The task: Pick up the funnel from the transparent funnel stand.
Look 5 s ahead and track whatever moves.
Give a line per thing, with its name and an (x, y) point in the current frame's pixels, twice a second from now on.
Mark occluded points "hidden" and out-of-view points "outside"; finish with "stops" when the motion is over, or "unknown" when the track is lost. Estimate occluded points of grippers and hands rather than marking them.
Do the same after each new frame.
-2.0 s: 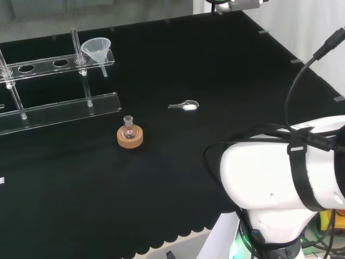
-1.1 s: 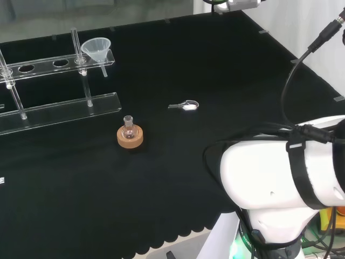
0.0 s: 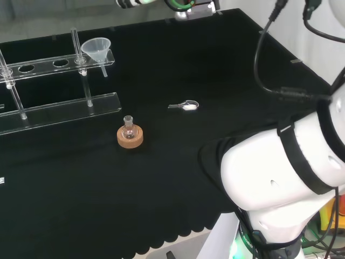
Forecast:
robot's hand: outside outside outside (81, 1) (71, 7) (70, 14) (72, 16) (80, 28) (83, 34) (84, 37) (85, 43)

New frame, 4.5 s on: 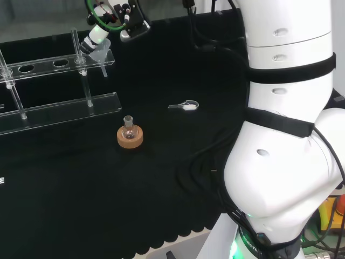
robot's hand: (84, 37) (85, 43) (85, 46) (87, 49) (89, 50) (92, 50) (95, 49) (98, 48) (97, 46) (97, 45) (93, 44)

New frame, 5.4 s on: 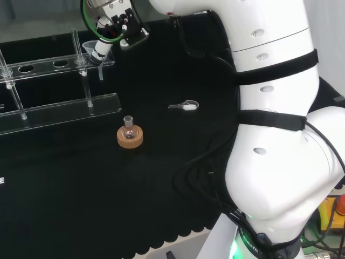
translucent plastic funnel: (98, 54) (97, 53) (97, 52) (97, 51) (97, 51) (97, 52) (98, 53) (99, 52) (100, 47) (99, 39) (100, 31)
robot's hand: (93, 48) (96, 53) (101, 52) (103, 49) (101, 48) (98, 47) (90, 48) (96, 51) (98, 47) (98, 40) (100, 31)

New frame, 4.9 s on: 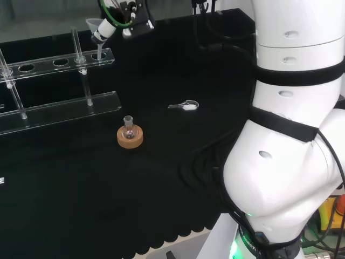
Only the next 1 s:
translucent plastic funnel: (100, 33) (101, 22) (103, 15)
robot's hand: (100, 33) (102, 21) (104, 13)

